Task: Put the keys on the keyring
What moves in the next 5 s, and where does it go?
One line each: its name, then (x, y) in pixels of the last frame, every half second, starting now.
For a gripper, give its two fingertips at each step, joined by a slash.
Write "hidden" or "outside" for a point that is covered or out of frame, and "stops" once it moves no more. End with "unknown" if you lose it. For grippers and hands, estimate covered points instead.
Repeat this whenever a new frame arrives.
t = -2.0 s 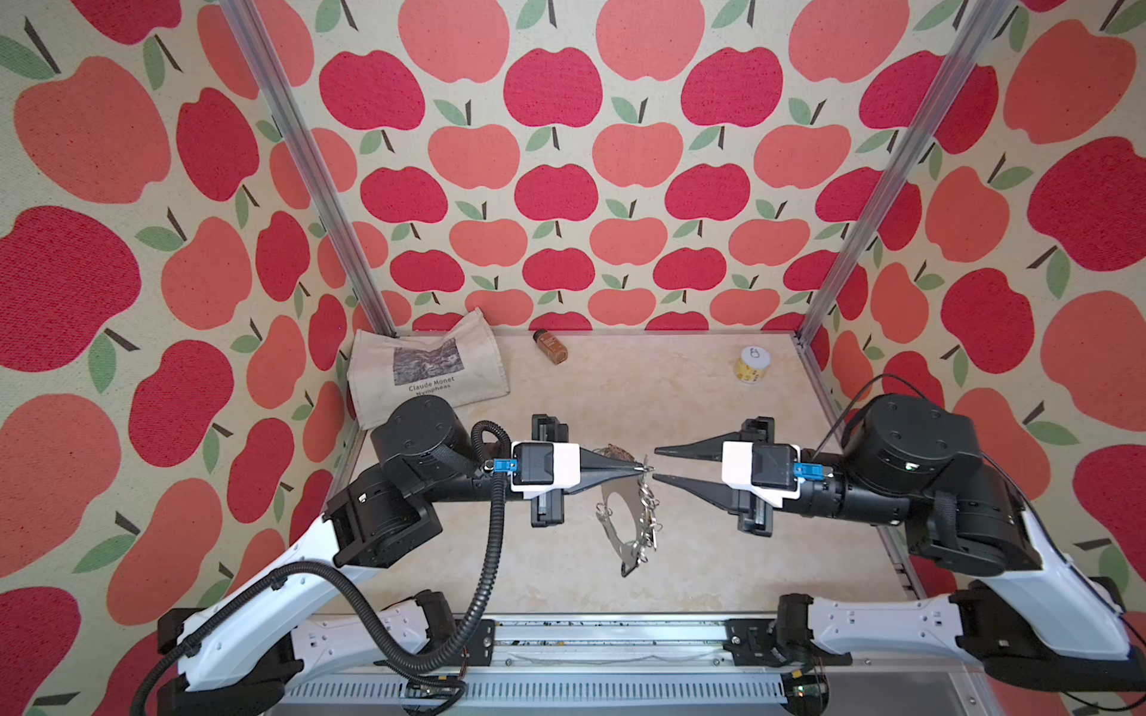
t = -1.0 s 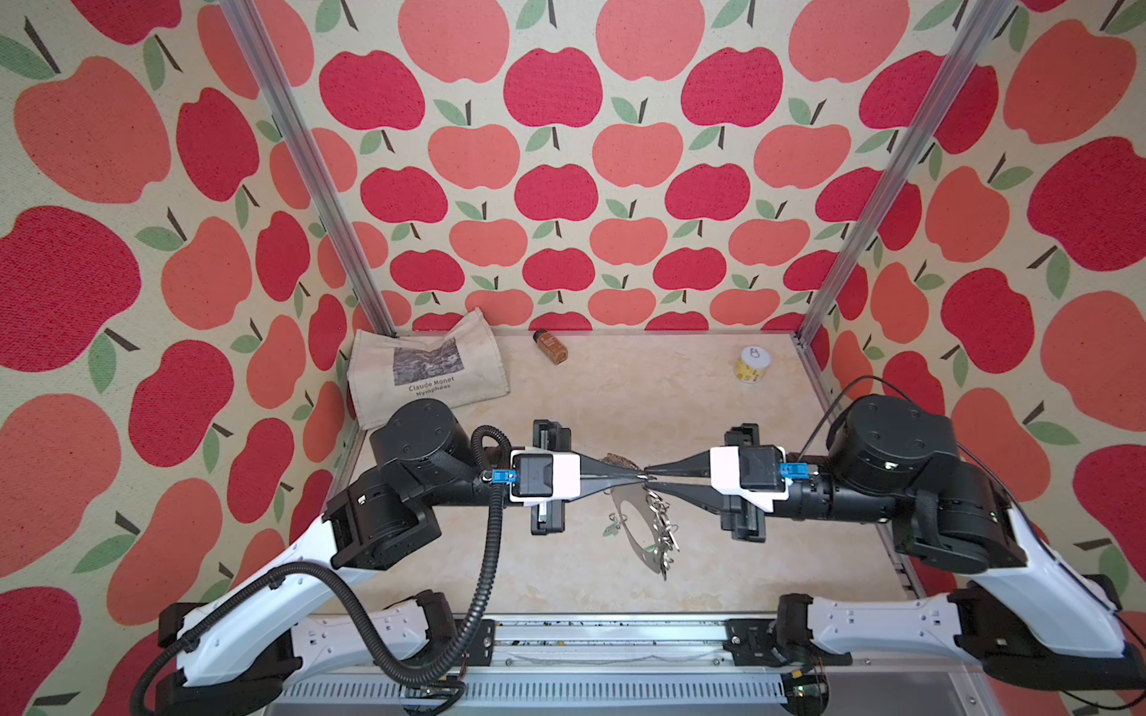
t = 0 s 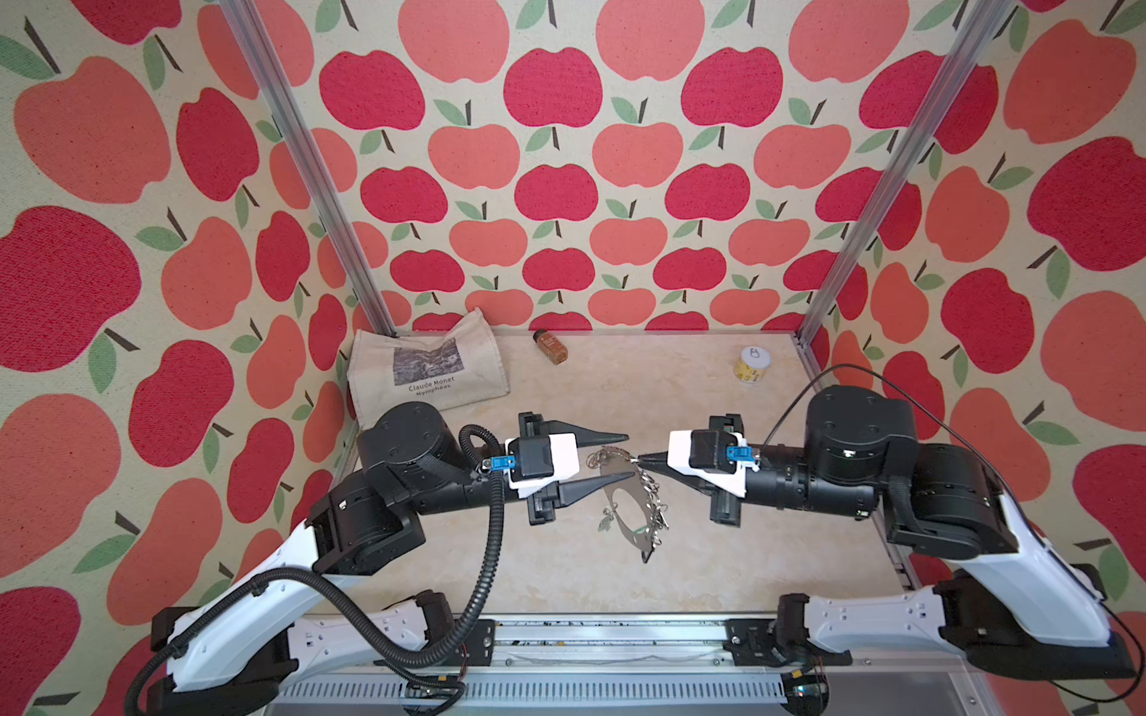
metal keyring plate with rings and keys: (632, 503) (631, 497) (631, 491) (626, 485) (616, 483) (609, 487) (611, 489) (616, 489) stops
robot's left gripper: (627, 437)/(633, 472) (594, 403)/(624, 461) (600, 436)/(616, 467) (602, 426)/(613, 450) (612, 434)/(617, 451) (620, 440)/(622, 450) (621, 445)/(623, 450) (622, 447)/(622, 449) (624, 447)/(624, 448) (623, 444)/(623, 445) (621, 438)/(621, 439)
robot's right gripper: (640, 462)/(640, 460) (648, 451)/(648, 450) (647, 448)/(648, 446) (642, 457)/(643, 455) (632, 456)/(633, 455) (627, 453)/(628, 452) (627, 454)/(627, 453) (627, 454)/(627, 453) (628, 454)/(628, 453) (627, 452)/(629, 447) (630, 449)/(635, 431)

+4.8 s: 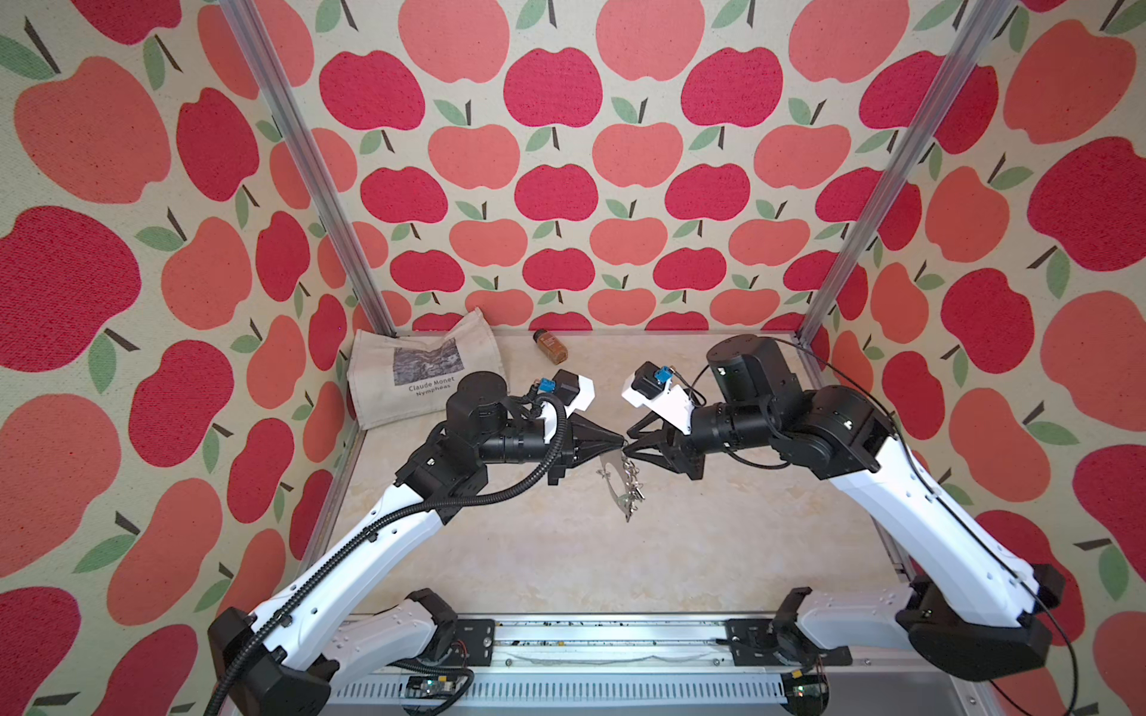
metal keyring plate with rings and keys: (621, 480) (621, 483) (618, 487) (618, 488) (611, 483) (609, 482) (598, 471) (613, 479) stops

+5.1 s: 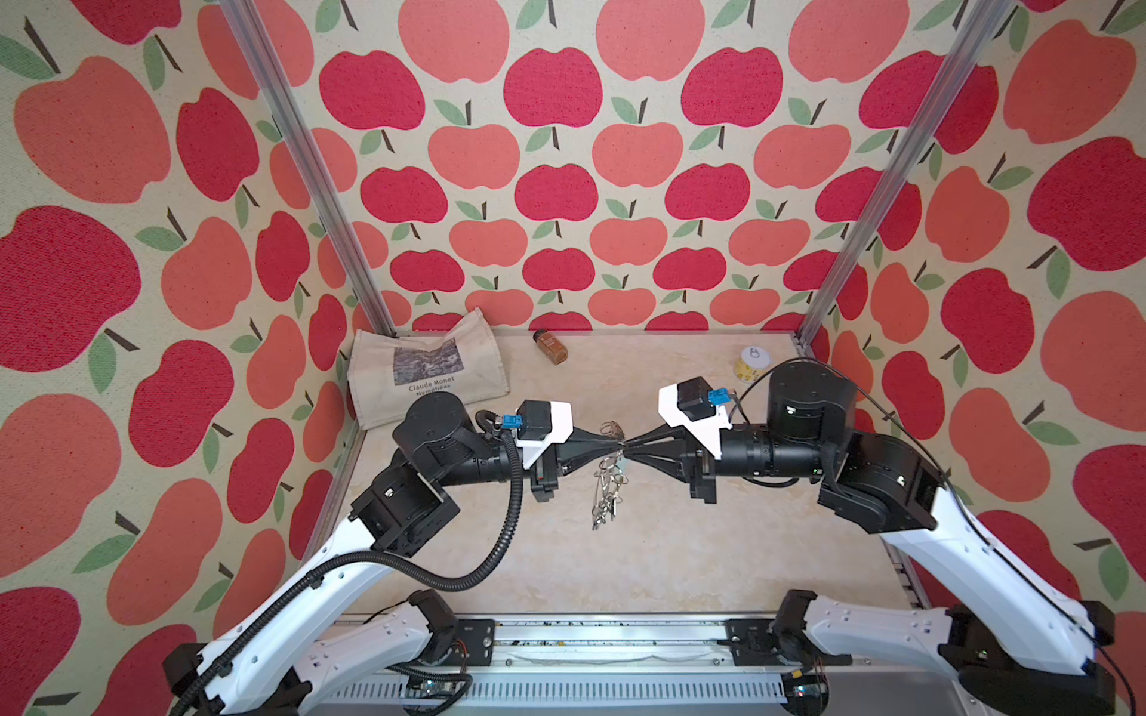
metal keyring plate with rings and keys: (609, 476) (618, 494) (619, 493) (618, 488) (619, 496) (624, 506) (628, 507) (625, 505) (628, 506) (623, 502) (625, 495)
key with light blue tag: (621, 465) (625, 465) (625, 466) (626, 469) (633, 479) (634, 486) (636, 487) (638, 487) (636, 487) stops
robot's left gripper: (620, 442)/(620, 444) (621, 444)/(621, 446) (621, 446)/(621, 447) (619, 437)/(621, 451) (608, 445)/(614, 470) (622, 448)/(626, 465) (631, 454)/(633, 464) (633, 455)/(635, 463) (633, 458)/(634, 463) stops
robot's right gripper: (625, 453)/(625, 447) (625, 456)/(625, 448) (625, 454)/(625, 453) (633, 452)/(633, 451) (637, 468)/(637, 468) (639, 469)/(639, 468) (638, 469)/(638, 468) (638, 469)/(638, 468) (638, 468)/(638, 467) (639, 467)/(639, 466) (638, 464)/(639, 455)

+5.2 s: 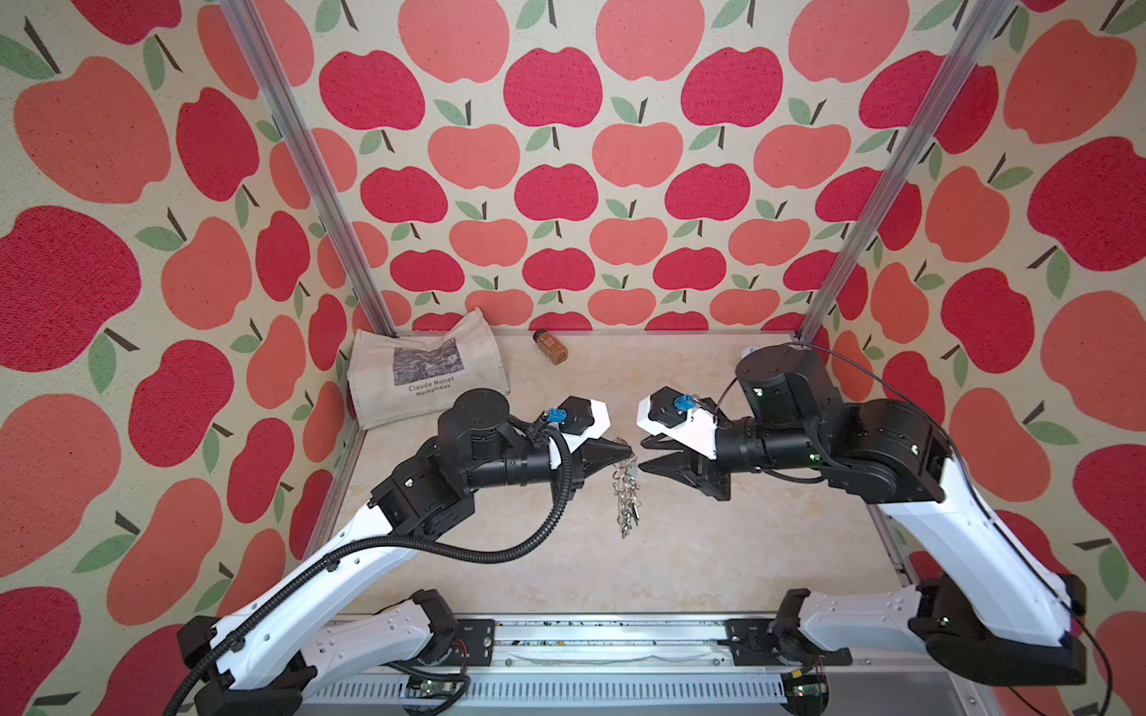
key with light blue tag: (632, 476) (629, 469) (624, 462) (624, 456) (627, 447) stops
robot's right gripper: (642, 467)/(644, 446) (633, 458)/(637, 441) (628, 467)/(633, 441) (620, 465)/(627, 441) (620, 452)/(622, 447) (631, 447)/(632, 444) (635, 449)/(635, 446) (632, 447)/(633, 445) (635, 455)/(636, 452) (635, 458)/(635, 456) (633, 447)/(634, 444)

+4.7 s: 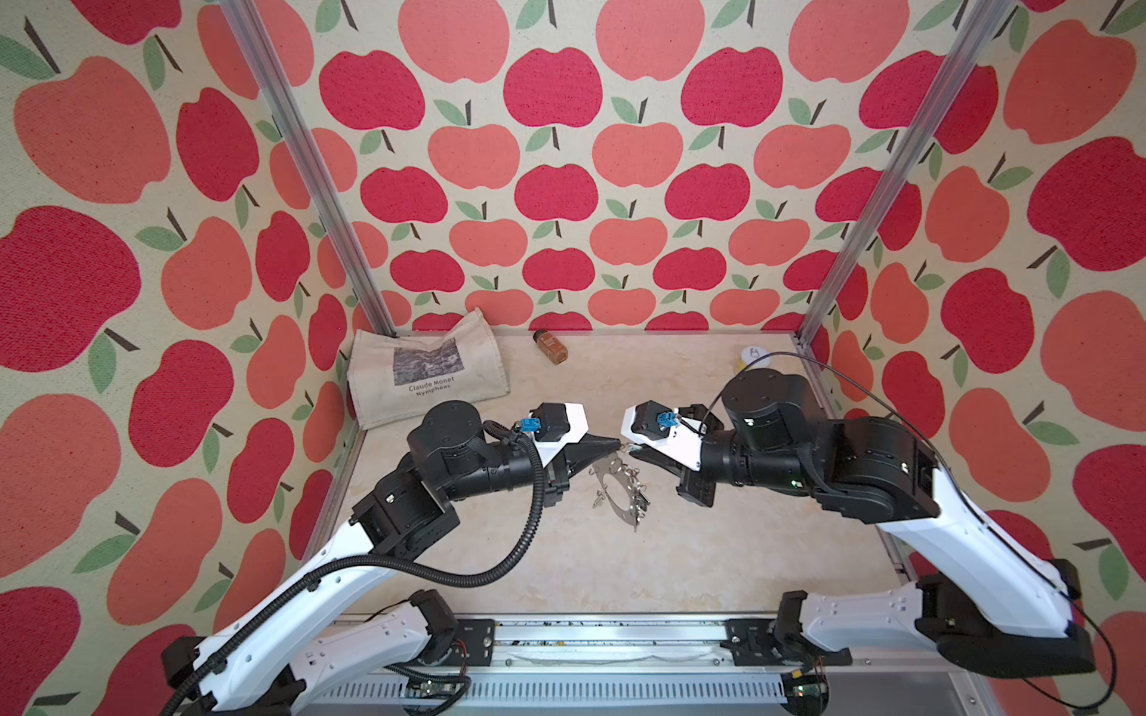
metal keyring plate with rings and keys: (620, 487) (620, 488) (621, 489) (617, 492) (595, 494) (552, 499) (573, 519) (584, 526) stops
key with light blue tag: (632, 446) (634, 444) (635, 444) (631, 453) (602, 460) (575, 483) (611, 529) (631, 556) stops
robot's left gripper: (618, 443)/(619, 444) (619, 445)/(620, 447) (615, 437)/(620, 452) (566, 419)/(601, 469) (504, 427)/(553, 453) (453, 442)/(507, 451) (464, 446)/(516, 457) (471, 443)/(521, 453) (455, 439)/(505, 446) (430, 431)/(478, 432) (432, 424)/(477, 426)
robot's right gripper: (633, 453)/(634, 450) (633, 445)/(634, 442) (636, 442)/(636, 439) (633, 449)/(633, 447) (595, 460)/(596, 458) (573, 486)/(574, 484) (611, 536)/(611, 534) (633, 553)/(648, 534) (641, 509)/(667, 488) (702, 437)/(745, 427) (720, 436)/(762, 431)

